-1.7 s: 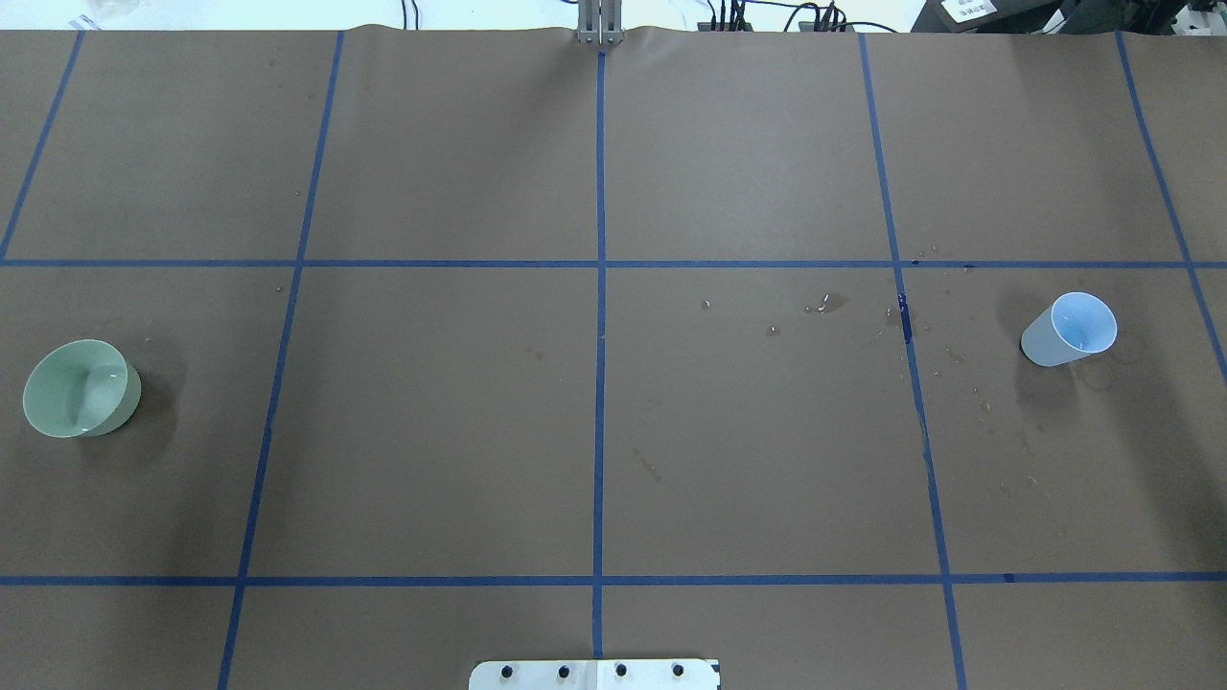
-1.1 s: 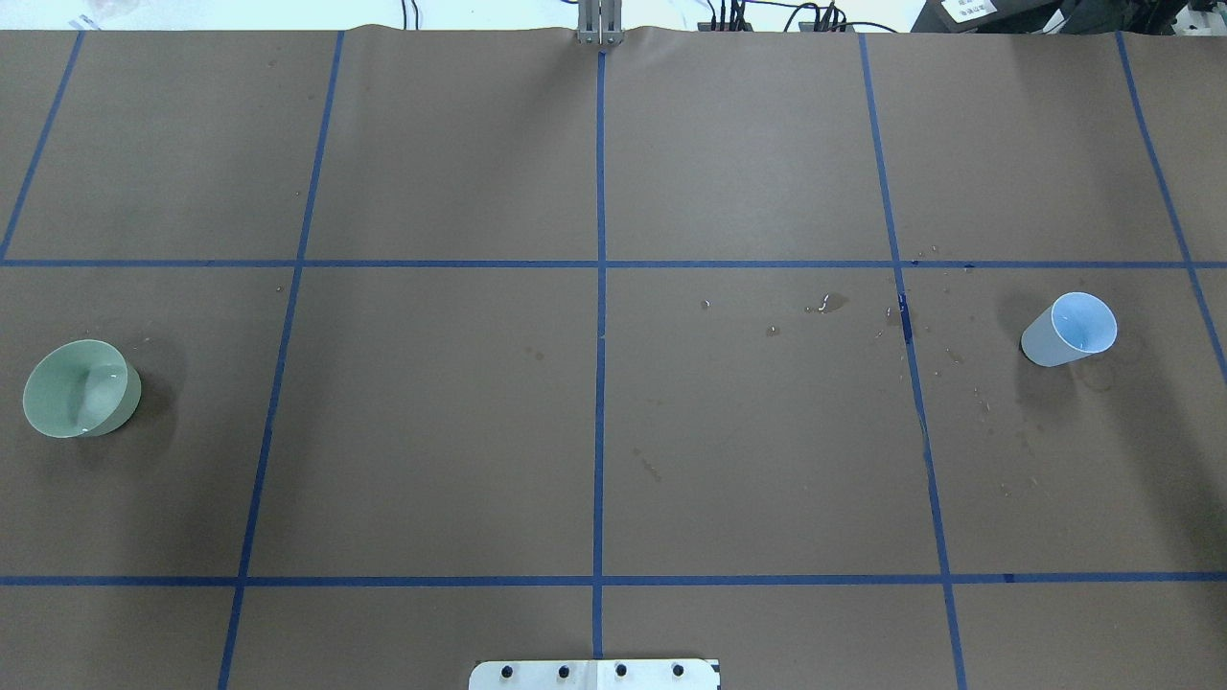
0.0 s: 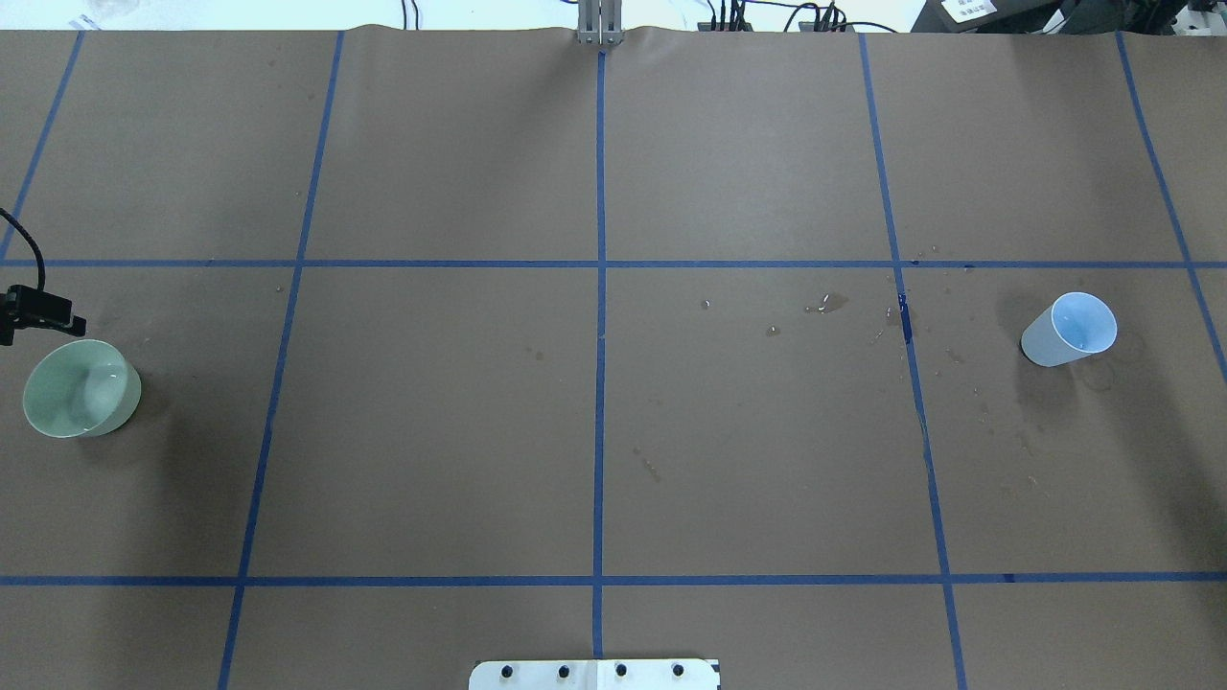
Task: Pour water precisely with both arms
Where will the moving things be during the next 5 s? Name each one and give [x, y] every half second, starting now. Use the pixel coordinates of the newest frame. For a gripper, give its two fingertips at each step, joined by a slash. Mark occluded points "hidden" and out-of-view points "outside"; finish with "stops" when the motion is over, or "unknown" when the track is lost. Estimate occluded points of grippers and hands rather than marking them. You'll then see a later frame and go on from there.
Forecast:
pale green bowl: [82, 389] [82, 389] [82, 389] [91, 392] [110, 392] [187, 332] [327, 243] [514, 254] [572, 279] [604, 295] [604, 297]
robot's left gripper: [11, 333]/[78, 326] [15, 361]/[82, 354] [29, 386]/[94, 381] [46, 400]/[72, 398] [67, 403]/[69, 403] [131, 359]/[133, 358] [279, 260]/[281, 260] [475, 275]/[477, 274] [557, 305]/[559, 304] [564, 316]/[567, 314] [529, 284]/[581, 254]

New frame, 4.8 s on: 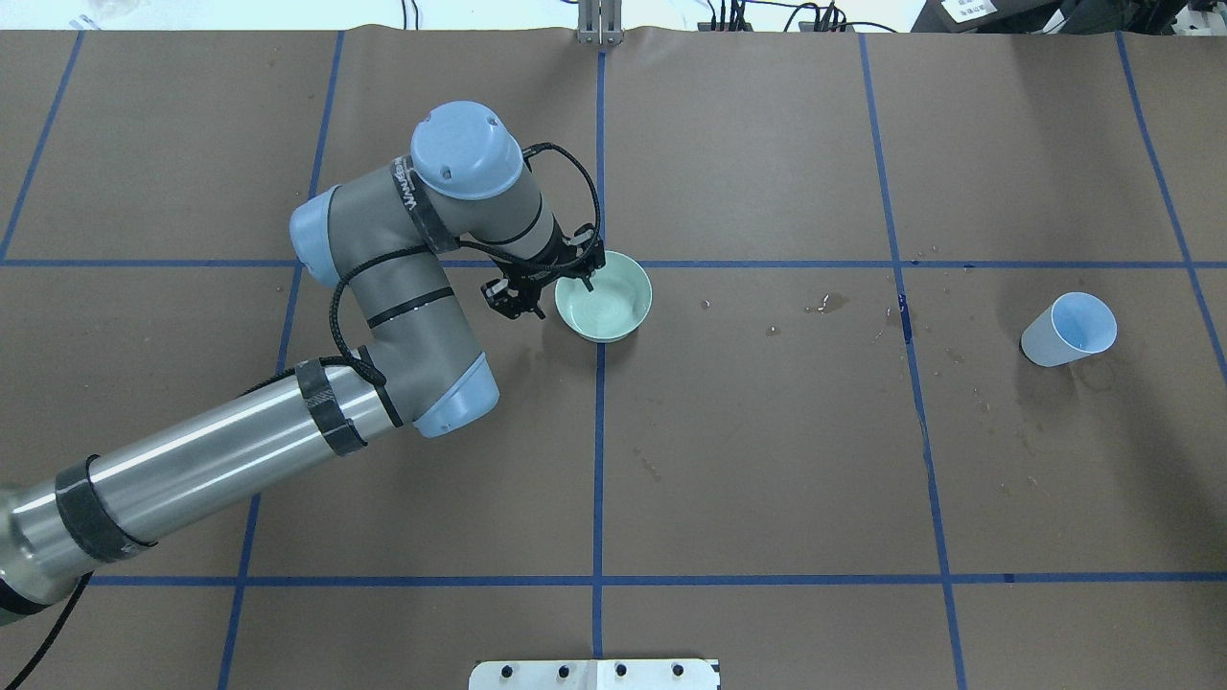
robot's left gripper: [545, 308]/[580, 288] [468, 231]/[538, 193] [393, 213]/[467, 177] [376, 215]/[450, 180] [369, 220]/[443, 185] [366, 226]/[440, 192] [366, 228]/[439, 194] [359, 227]/[433, 194] [291, 239]/[369, 215] [207, 244]/[287, 225] [188, 250]/[269, 231]
robot's right gripper: outside outside [1203, 300]/outside [1164, 346]/outside [1095, 384]/[1194, 415] [1063, 368]/[1151, 399] [1045, 344]/[1131, 373] [1028, 351]/[1108, 376] [1033, 351]/[1112, 375] [1037, 345]/[1115, 367] [1040, 345]/[1118, 367]

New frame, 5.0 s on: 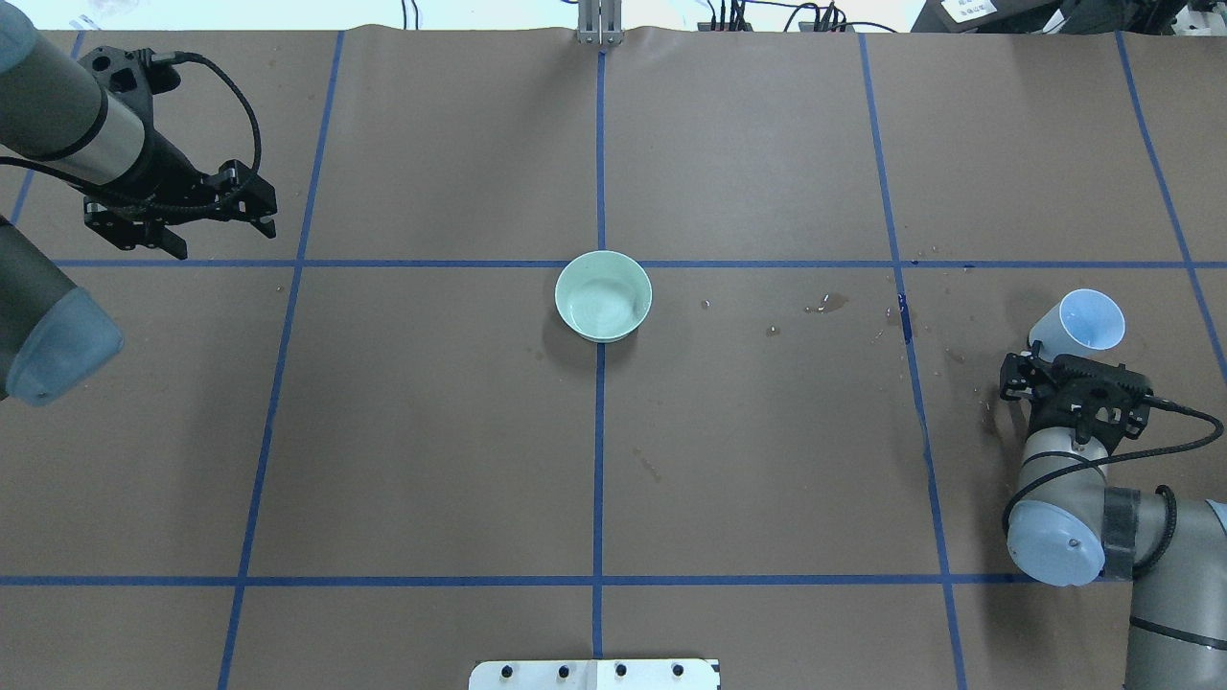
light blue cup: [1076, 326] [1078, 322] [1081, 319] [1082, 316] [1084, 315] [1090, 299] [1097, 271] [1105, 244] [1022, 219] [927, 228] [839, 253]
robot's left gripper: [188, 250]/[269, 231] [182, 256]/[263, 237] [179, 259]/[260, 240] [179, 260]/[260, 242] [180, 261]/[261, 243] [180, 261]/[261, 243] [181, 261]/[262, 242] [183, 261]/[264, 242] [183, 259]/[264, 241] [162, 243]/[244, 232] [128, 225]/[211, 218]
robot's right gripper: [1039, 345]/[1118, 367] [1051, 333]/[1130, 356] [1029, 324]/[1106, 348] [1032, 317]/[1108, 340] [1044, 310]/[1119, 333] [1047, 301]/[1119, 320] [1069, 283]/[1126, 298] [1071, 245]/[1130, 254] [982, 224]/[1037, 227] [879, 242]/[931, 235] [794, 276]/[842, 261]

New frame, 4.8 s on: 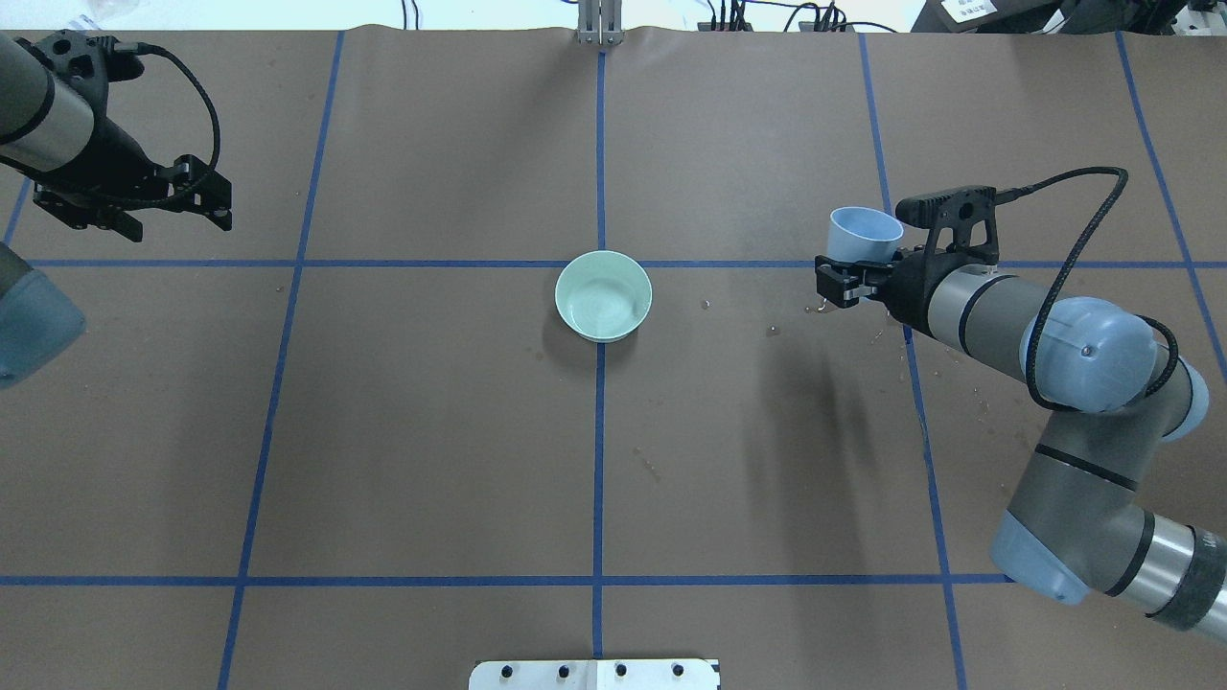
light blue cup: [863, 245] [794, 265] [739, 267] [697, 275] [654, 282] [625, 291] [626, 303] [627, 314] [631, 325] [639, 338] [639, 335]
robot's left gripper: [143, 232]/[225, 223] [91, 211]/[176, 208] [64, 208]/[150, 208] [55, 215]/[141, 214] [46, 219]/[132, 218] [41, 218]/[128, 217] [40, 218]/[127, 218] stops
robot's right gripper: [817, 264]/[866, 252] [754, 290]/[800, 270] [698, 291]/[745, 269] [626, 298]/[675, 275] [609, 311]/[657, 287] [601, 305]/[649, 280] [602, 314]/[650, 289] [605, 333]/[654, 310] [607, 348]/[658, 325] [617, 364]/[668, 341] [614, 361]/[666, 338]

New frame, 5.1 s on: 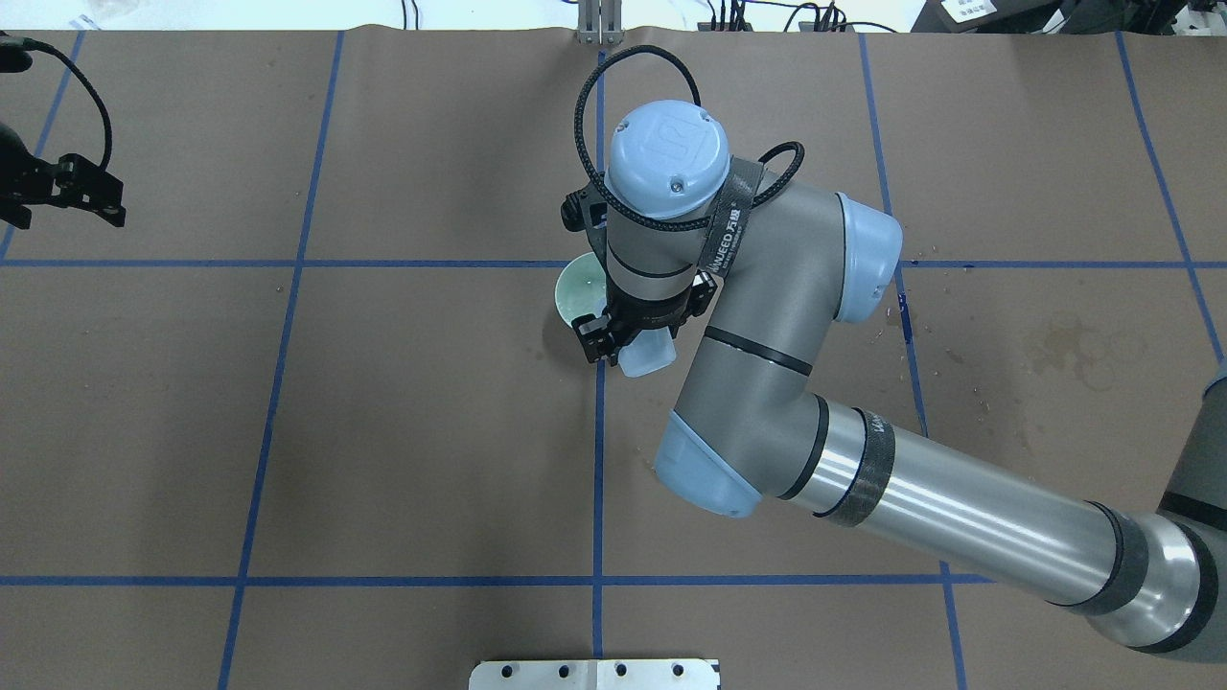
light blue cup: [638, 333] [634, 309] [634, 283] [695, 240] [824, 203] [994, 196] [1145, 203] [1221, 228] [1189, 255] [1159, 288] [1168, 299]
robot's right gripper: [613, 358]/[665, 335] [606, 338]/[658, 315] [607, 304]/[658, 281] [660, 258]/[715, 239] [785, 218]/[843, 210] [992, 194]/[1058, 194] [1133, 205]/[1197, 219] [1196, 214]/outside [1142, 247]/[1199, 268] [1109, 280]/[1164, 298] [1125, 290]/[1181, 308]

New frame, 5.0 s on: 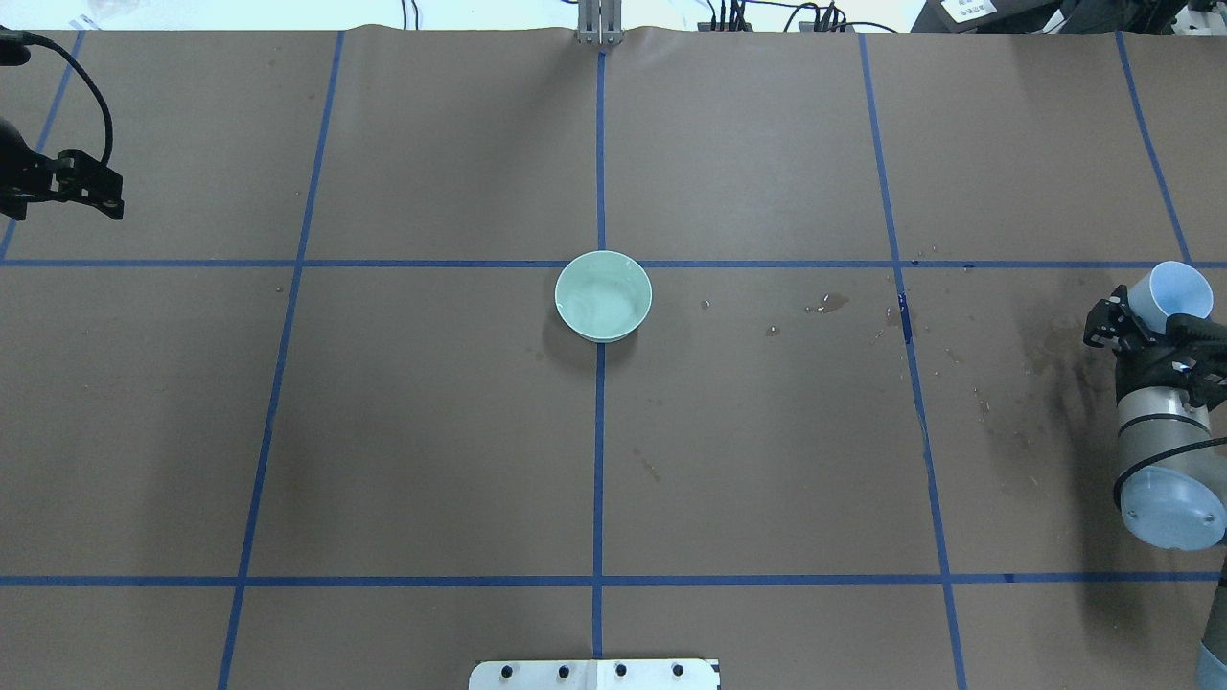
light blue cup: [1168, 299] [1179, 306] [1181, 311] [1175, 318] [1172, 324] [1173, 328] stops
robot's right gripper: [1124, 290]/[1180, 307] [1138, 296]/[1194, 314] [1138, 301]/[1193, 319] [1134, 309]/[1190, 326] [1133, 309]/[1195, 328] [1130, 310]/[1206, 333] [1140, 317]/[1218, 340] [1145, 331]/[1225, 352] [1139, 337]/[1220, 357] [1163, 339]/outside [1181, 331]/outside

